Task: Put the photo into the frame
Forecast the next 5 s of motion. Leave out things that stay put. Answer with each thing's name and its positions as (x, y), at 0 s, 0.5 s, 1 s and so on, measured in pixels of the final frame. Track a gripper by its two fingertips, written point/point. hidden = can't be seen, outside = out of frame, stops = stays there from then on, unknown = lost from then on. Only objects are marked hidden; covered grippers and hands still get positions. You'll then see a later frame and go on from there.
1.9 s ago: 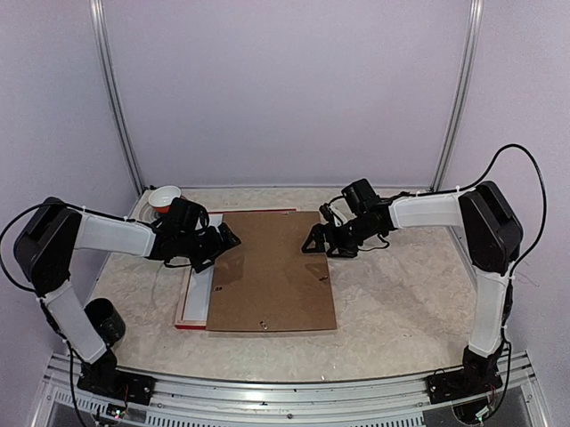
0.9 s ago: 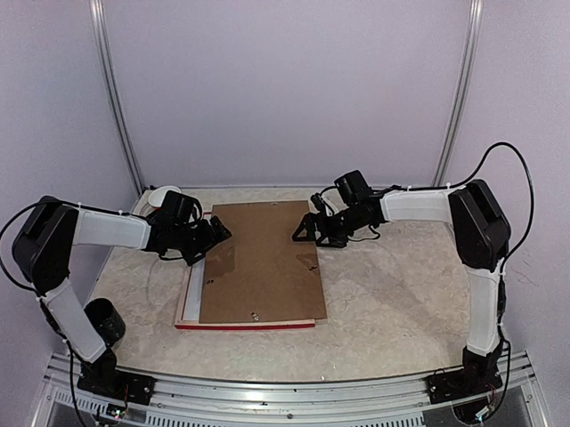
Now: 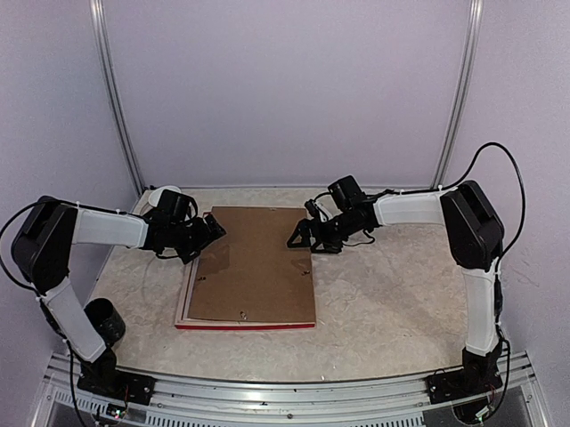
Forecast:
robot's right gripper: (288, 245)/(310, 251) (286, 243)/(308, 248) (284, 240)/(305, 247) (282, 238)/(303, 245) (281, 239)/(302, 245) (280, 239)/(301, 246) (280, 238)/(300, 245) (280, 241)/(300, 248) stops

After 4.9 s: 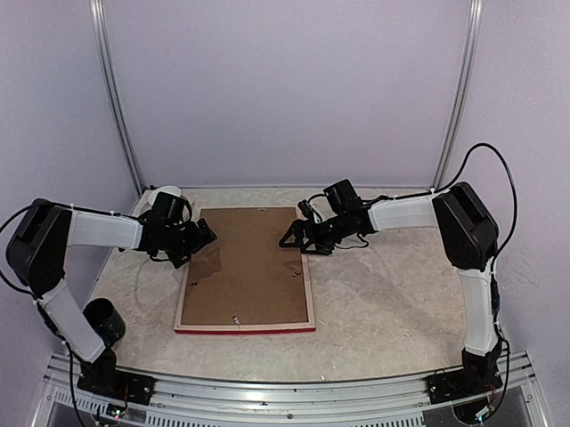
robot's right gripper: (280, 245)/(300, 252) (280, 246)/(300, 252) (280, 246)/(300, 251) (278, 241)/(299, 246) (278, 241)/(298, 246) (278, 241)/(298, 246) (278, 241)/(299, 246) (279, 241)/(301, 245) (288, 221)/(315, 221) (302, 217)/(332, 211) (304, 221)/(333, 214)

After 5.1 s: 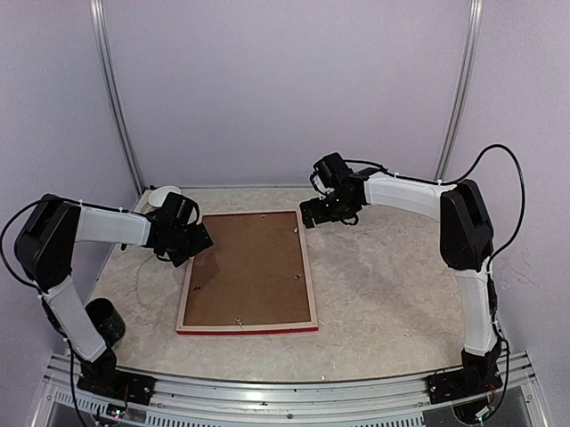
brown backing board: (248, 265) (248, 265) (250, 265) (257, 265) (269, 263) (274, 261) (277, 260) (282, 261) (287, 265) stops
red wooden picture frame: (248, 267) (248, 267) (250, 267) (257, 267) (269, 265) (274, 263) (277, 262) (282, 263) (287, 267) stops
robot's left gripper: (189, 256)/(210, 242) (189, 256)/(204, 246) (190, 260)/(200, 254) (197, 262)/(206, 257) (209, 262)/(218, 257) (218, 260)/(227, 257) (221, 260)/(227, 258) (223, 260)/(227, 259) (229, 262)/(233, 261) stops
robot's right gripper: (304, 222)/(333, 215) (303, 224)/(332, 218) (303, 225)/(332, 218) (305, 224)/(335, 217) (309, 215)/(338, 207) (317, 217)/(346, 209) (320, 216)/(349, 208) (320, 216)/(349, 208) (323, 217)/(352, 209) (328, 228)/(356, 218) (332, 227)/(360, 217)

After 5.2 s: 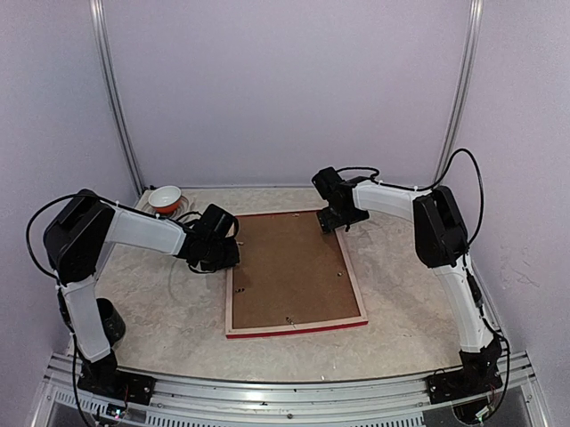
robot's right gripper: (332, 226)/(360, 216) (333, 225)/(361, 216) (333, 226)/(362, 216) (339, 245)/(368, 232) (338, 262)/(367, 247) (338, 268)/(367, 253) (338, 272)/(366, 257) (340, 273)/(369, 258) (343, 274)/(373, 258) stops

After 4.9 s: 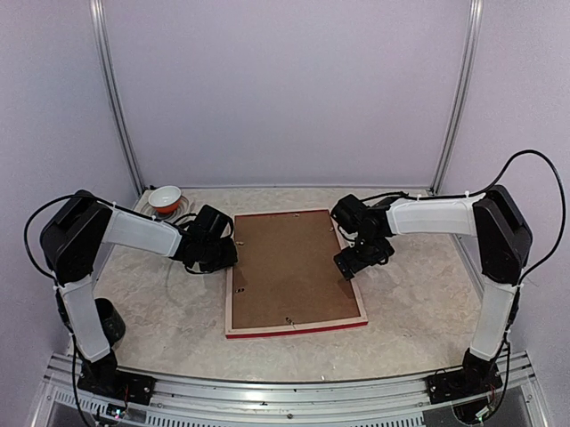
robot's right gripper: (346, 273)/(375, 257) (347, 273)/(376, 256) (346, 274)/(374, 254) (345, 276)/(369, 252) (346, 274)/(372, 250) (332, 270)/(360, 251) (336, 264)/(365, 246) (343, 272)/(372, 254) (346, 273)/(374, 255) (340, 258)/(369, 243) (326, 210)/(355, 206)

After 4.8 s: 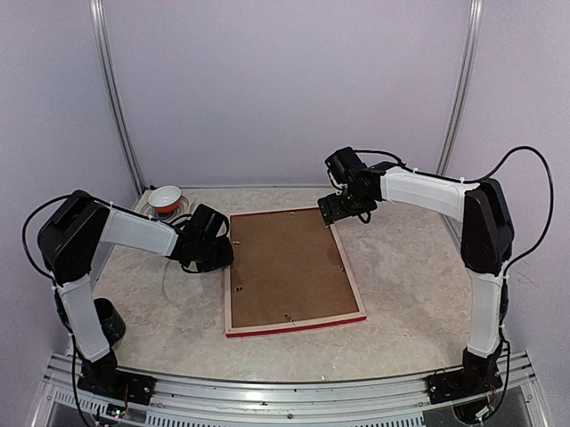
robot's left gripper: (226, 261)/(230, 259) (227, 261)/(231, 260) (227, 261)/(231, 260) (227, 261)/(231, 260) (227, 261)/(231, 260) (227, 261)/(231, 260) (229, 262)/(233, 261) (222, 258)/(234, 254) (225, 233)/(239, 228) (222, 239)/(237, 237) (225, 244)/(240, 242)
robot's right gripper: (328, 216)/(359, 206) (323, 212)/(350, 211) (325, 223)/(347, 222) (326, 225)/(345, 225) (327, 224)/(342, 223) (328, 224)/(336, 224) (333, 228)/(343, 228) (336, 219)/(353, 220) (338, 221)/(358, 221) stops

